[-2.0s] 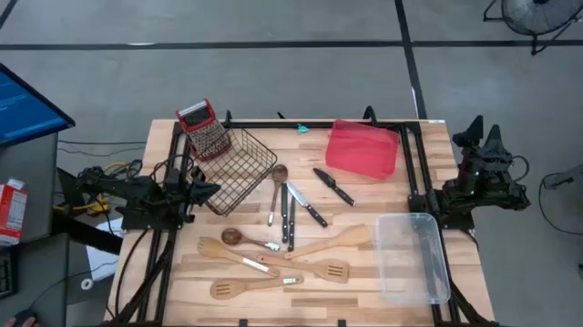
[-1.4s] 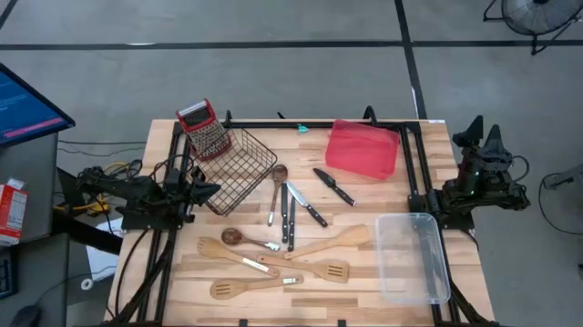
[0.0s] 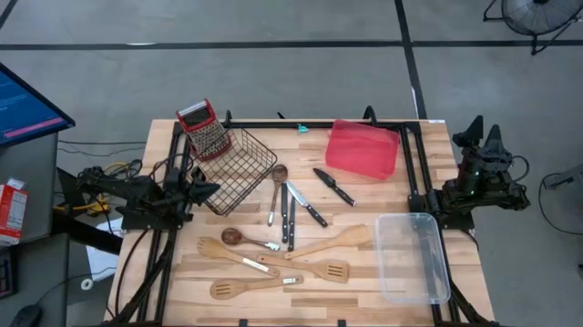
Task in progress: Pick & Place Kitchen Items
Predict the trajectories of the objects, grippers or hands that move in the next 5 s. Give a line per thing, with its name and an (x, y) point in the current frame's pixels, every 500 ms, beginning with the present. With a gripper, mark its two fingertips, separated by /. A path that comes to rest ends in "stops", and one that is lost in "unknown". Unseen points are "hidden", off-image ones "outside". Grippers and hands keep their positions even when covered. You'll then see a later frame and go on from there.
robot's left gripper: (220, 187)/(220, 187) (213, 181)/(212, 181) (204, 168)/(203, 168) (218, 167)/(217, 167) (224, 170)/(221, 177) (218, 173)/(216, 179) stops
robot's right gripper: (496, 125)/(480, 115) (496, 125)/(480, 115) (494, 125)/(479, 115) (494, 125)/(479, 115) (494, 125)/(479, 115) (494, 125)/(479, 115) (494, 125)/(479, 115) (491, 125)/(480, 115) (451, 134)/(440, 122) (423, 167)/(404, 151) (415, 169)/(395, 154)

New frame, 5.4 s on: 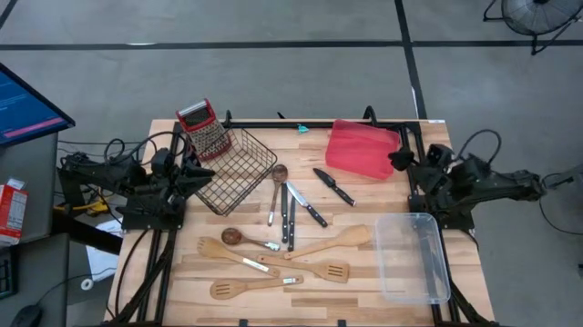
small black knife: (334, 187) (334, 187) (334, 187) (334, 187) (334, 187) (334, 187) (334, 187) (333, 186) (326, 178) (325, 155) (345, 122)
robot's right gripper: (403, 168)/(386, 154) (358, 181)/(361, 164) (341, 201)/(349, 183) (339, 215)/(350, 197) (345, 213)/(358, 196) (338, 205)/(349, 188) (343, 204)/(351, 191) (344, 202)/(347, 198) (337, 197)/(340, 193) (330, 178)/(333, 175) (341, 153)/(341, 148)

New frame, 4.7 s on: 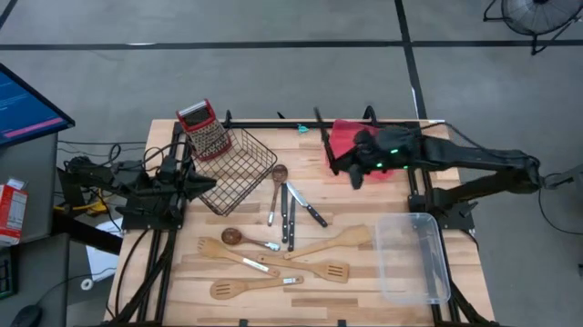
small black knife: (326, 141) (360, 133) (387, 158) (382, 156) (348, 118) (338, 96) (326, 74) (328, 66) (376, 109) (413, 157) (381, 135)
robot's right gripper: (330, 165)/(332, 161) (352, 164)/(348, 158) (379, 192)/(371, 185) (377, 198)/(369, 191) (335, 146)/(336, 140) (332, 111)/(338, 107) (328, 75)/(335, 69) (316, 73)/(323, 66) (356, 115)/(354, 104) (436, 200)/(423, 192) (336, 131)/(336, 124)

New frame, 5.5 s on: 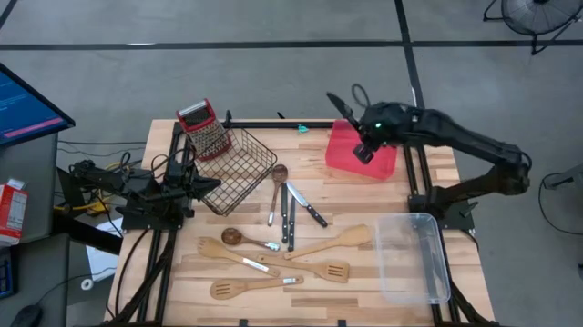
small black knife: (348, 114) (361, 131) (361, 145) hidden hidden (362, 155) stops
robot's right gripper: (362, 136)/(366, 131) (374, 155)/(378, 152) (371, 163)/(375, 159) (372, 170)/(376, 167) (369, 168)/(377, 162) (350, 152)/(361, 144) (320, 200)/(329, 189) (313, 222)/(319, 210) (314, 219)/(317, 214) (316, 217)/(318, 213) (320, 217)/(322, 212)

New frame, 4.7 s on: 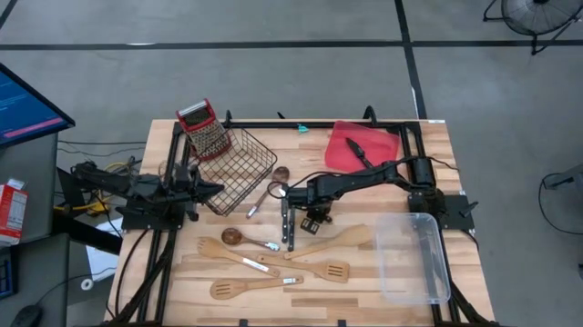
steel knife with black handle: (308, 203) (307, 199) (305, 192) (299, 174) (312, 138) (337, 142) (363, 146) (356, 125) (338, 89) (363, 61) (389, 34)
robot's left gripper: (225, 188)/(225, 188) (226, 191)/(226, 191) (229, 193)/(229, 193) (230, 192)/(230, 192) (224, 185)/(224, 186) (203, 216)/(203, 216) (199, 223)/(199, 224) stops
robot's right gripper: (317, 217)/(320, 212) (319, 215)/(322, 211) (318, 204)/(321, 200) (311, 191)/(314, 187) (315, 159)/(316, 154) (347, 164)/(341, 157) (375, 181)/(366, 174) (326, 158)/(324, 151) (338, 107)/(343, 101) (366, 77)/(373, 73) (397, 52)/(405, 49)

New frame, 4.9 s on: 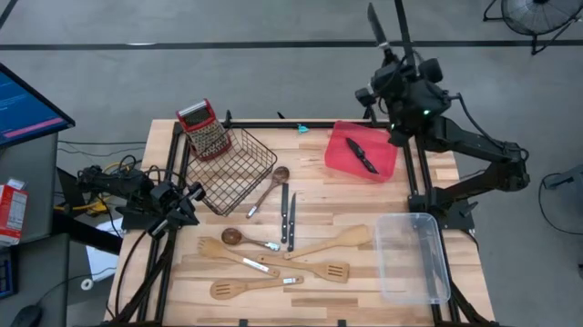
steel knife with black handle: (382, 39) (420, 15) (446, 11) (398, 26) (348, 67) (316, 110) (317, 126) (345, 120) (358, 131) (357, 136) (356, 142)
robot's left gripper: (199, 223)/(199, 223) (199, 223)/(199, 223) (199, 223)/(199, 223) (199, 223)/(199, 223) (199, 223)/(199, 223) (199, 223)/(199, 223) (203, 224)/(203, 224) (210, 227)/(209, 227) (215, 230)/(215, 230) stops
robot's right gripper: (388, 58)/(396, 55) (423, 40)/(431, 38) (448, 34)/(456, 32) (403, 39)/(411, 36) (333, 76)/(338, 71) (319, 149)/(322, 145) (312, 126)/(314, 123) (358, 136)/(362, 133) (365, 157)/(369, 153) (368, 168)/(372, 164) (370, 165)/(375, 162)

